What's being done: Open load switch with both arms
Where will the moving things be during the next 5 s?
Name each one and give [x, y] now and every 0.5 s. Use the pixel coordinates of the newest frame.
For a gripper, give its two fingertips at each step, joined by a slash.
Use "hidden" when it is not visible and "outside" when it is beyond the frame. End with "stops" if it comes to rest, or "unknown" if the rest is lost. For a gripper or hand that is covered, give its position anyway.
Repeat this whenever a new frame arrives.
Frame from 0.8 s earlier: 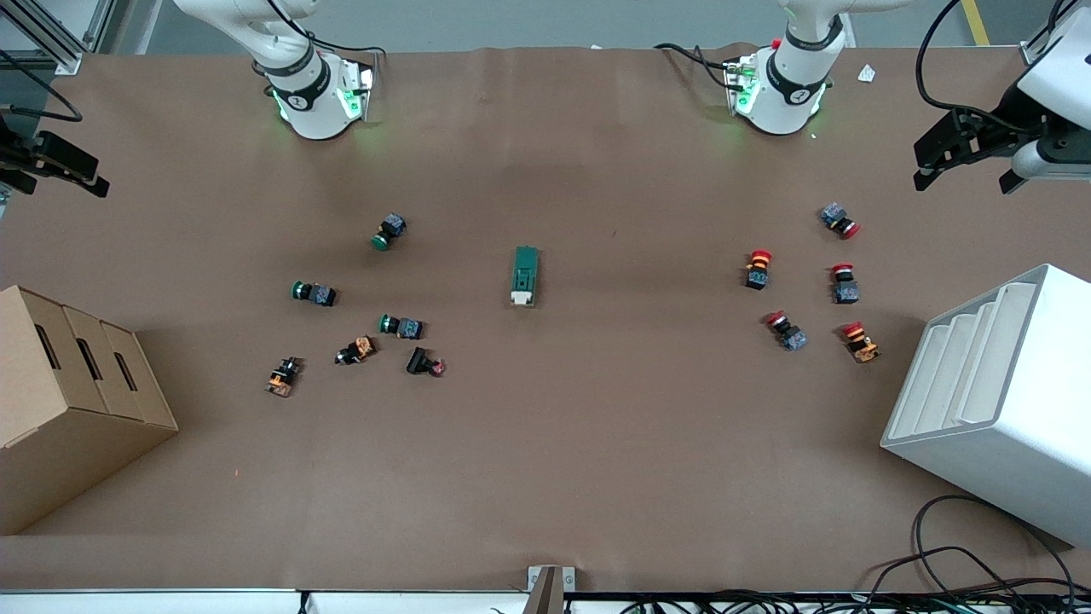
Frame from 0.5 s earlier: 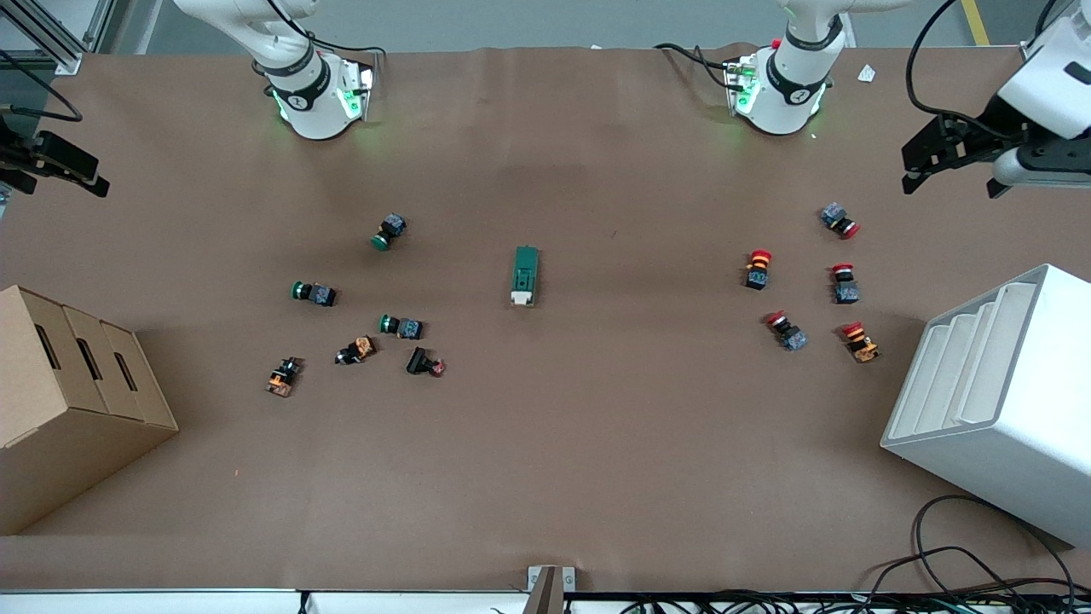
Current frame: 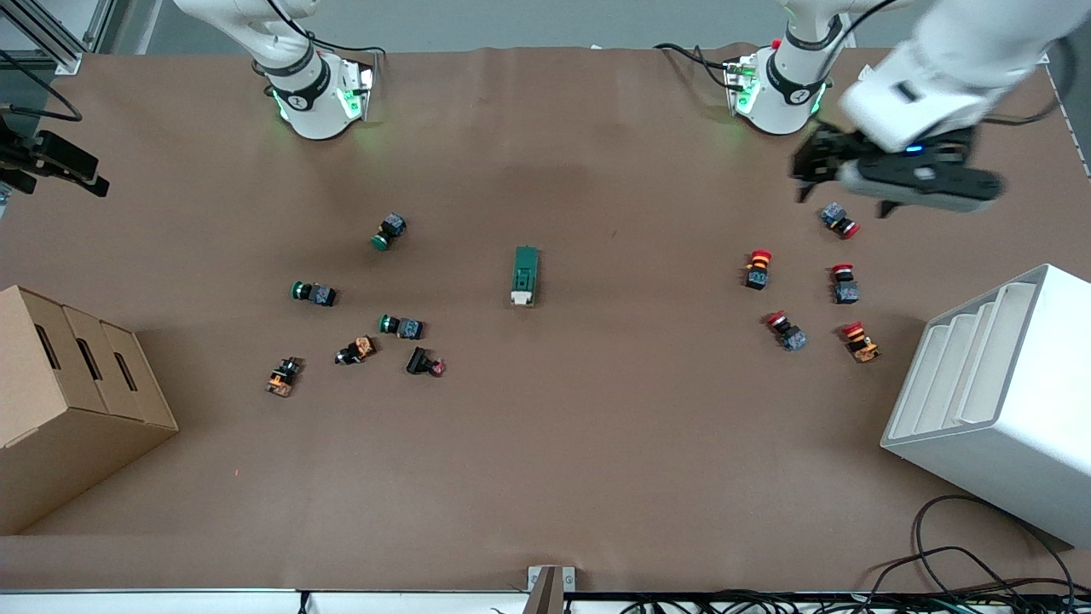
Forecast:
robot's left gripper: [806, 198]/[881, 211] [638, 186]/[703, 195] [547, 187]/[602, 187] [511, 217]/[556, 211] [504, 231]/[547, 230] [512, 248]/[553, 248] [506, 256]/[547, 257] stops
robot's right gripper: [30, 186]/[101, 189] [28, 186]/[99, 189] [67, 243]/[132, 247] [160, 271]/[215, 289] [376, 271]/[409, 310] [471, 286]/[487, 329] [505, 264]/[520, 304] [504, 248]/[520, 288] [494, 216]/[513, 256] [494, 213]/[512, 251] [399, 268]/[439, 298]

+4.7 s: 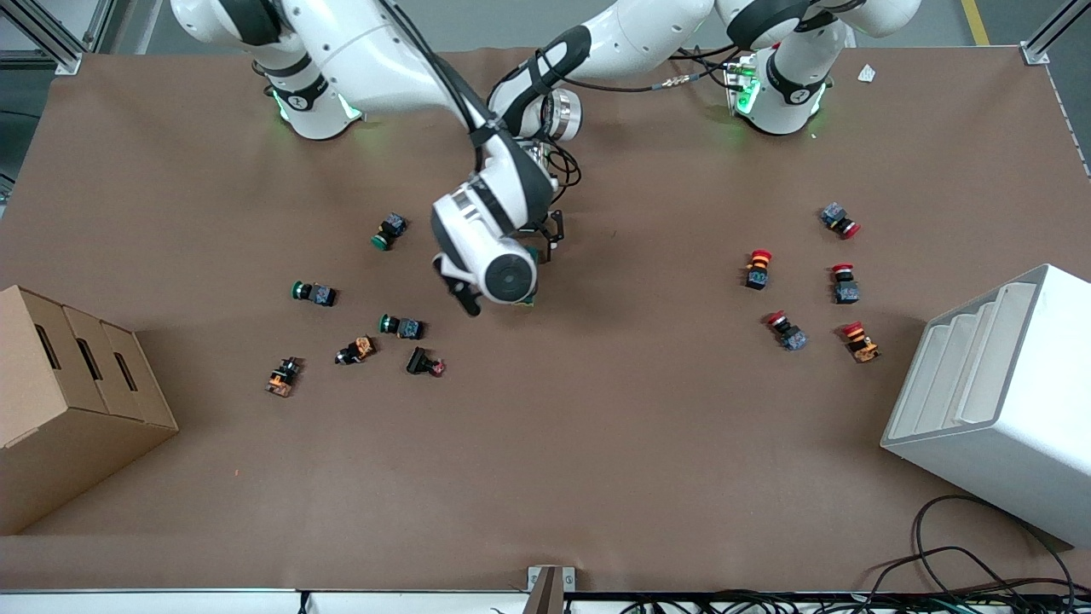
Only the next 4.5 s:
robot's left gripper: [506, 262]/[547, 262] [506, 262]/[548, 263] [508, 264]/[550, 265] [508, 266]/[550, 265] [503, 253]/[547, 244] [502, 243]/[555, 229] [599, 263]/[665, 249] [752, 239]/[828, 238] [877, 201]/[956, 207] [888, 183]/[965, 187]
robot's right gripper: [475, 225]/[499, 261] [300, 295]/[349, 317] [165, 326]/[222, 326] [68, 307]/[130, 308] [62, 292]/[126, 292] [75, 253]/[142, 255] [61, 226]/[128, 228] [63, 211]/[132, 210] [37, 184]/[109, 183] [24, 184]/[97, 185]

